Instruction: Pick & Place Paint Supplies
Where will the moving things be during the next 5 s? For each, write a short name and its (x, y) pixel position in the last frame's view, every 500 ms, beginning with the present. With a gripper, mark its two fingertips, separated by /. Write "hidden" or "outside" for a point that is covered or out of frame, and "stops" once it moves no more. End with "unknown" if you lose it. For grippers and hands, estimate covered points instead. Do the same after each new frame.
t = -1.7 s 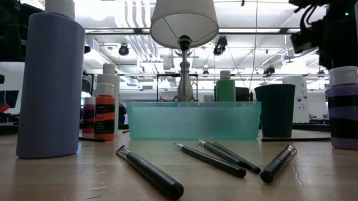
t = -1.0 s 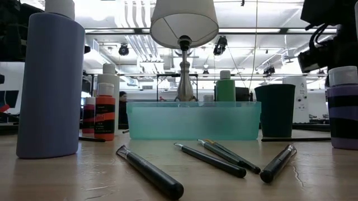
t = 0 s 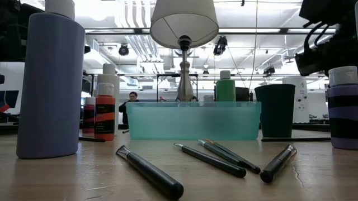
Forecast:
robot's right gripper: (342, 115)/(343, 120) (334, 47)/(335, 59) outside outside outside outside outside outside outside outside outside

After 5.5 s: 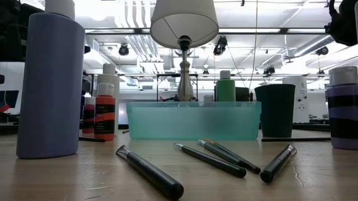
pink paint bottle with black stripes: hidden hidden (273, 43) (223, 51) (190, 68) (187, 90) (189, 105) (194, 115) stops
robot's right gripper: outside outside (268, 24)/(273, 29) (210, 33)/(212, 37) (195, 54)/(195, 56) (189, 75)/(190, 76) (189, 86)/(190, 87) (195, 100)/(196, 100) (196, 102)/(197, 102) (195, 98)/(196, 99) (192, 73)/(195, 76)

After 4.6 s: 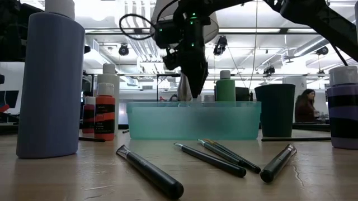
robot's left gripper: (90, 49)/(89, 49) (90, 49)/(89, 49) (90, 49)/(89, 49) (90, 49)/(89, 49) (90, 49)/(89, 49) (90, 43)/(89, 43) outside (80, 21)/(80, 21) (77, 31)/(77, 30) (83, 47)/(84, 44) (86, 65)/(88, 62)
robot's right gripper: (194, 95)/(196, 96) (191, 67)/(195, 70) (208, 19)/(210, 26) outside outside outside outside outside outside outside outside/(306, 1)

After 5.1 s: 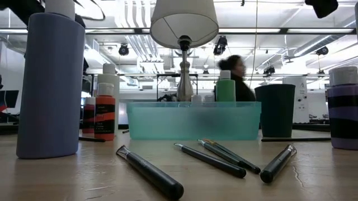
red paint bottle with black stripes: (89, 116) (89, 116) (89, 116) (89, 116) (89, 116) (89, 116) (93, 109) (108, 78) (125, 51) (149, 44) (156, 60)
robot's left gripper: (86, 69)/(89, 66) (94, 73)/(98, 70) (83, 85)/(90, 84) (88, 88)/(97, 87) (88, 93)/(98, 92) (88, 96)/(96, 96) (88, 96)/(93, 96) (88, 79)/(92, 78) (126, 26)/(129, 21) (145, 30)/(147, 25) (150, 44)/(153, 39)

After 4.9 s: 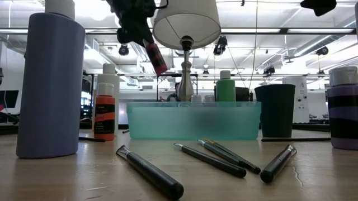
red paint bottle with black stripes: (156, 58) (158, 71) (160, 85) (167, 99) (176, 111) (182, 115) (184, 116) stops
robot's left gripper: (150, 42)/(153, 37) (152, 37)/(153, 31) (158, 63)/(158, 60) (165, 80)/(166, 78) (175, 87)/(177, 85) (179, 91)/(181, 90) (181, 96)/(183, 95) (184, 95)/(186, 95) (184, 84)/(186, 83) (171, 59)/(172, 54) (138, 20)/(137, 11)

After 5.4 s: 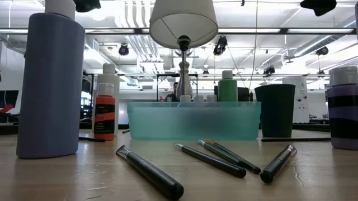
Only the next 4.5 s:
robot's left gripper: outside (83, 25)/(68, 13) (81, 47)/(56, 34) (76, 72)/(50, 62) (73, 76)/(46, 67) (73, 80)/(47, 71) (74, 80)/(51, 72) (73, 83)/(58, 79) (64, 58)/(50, 53) (124, 6)/(116, 1)

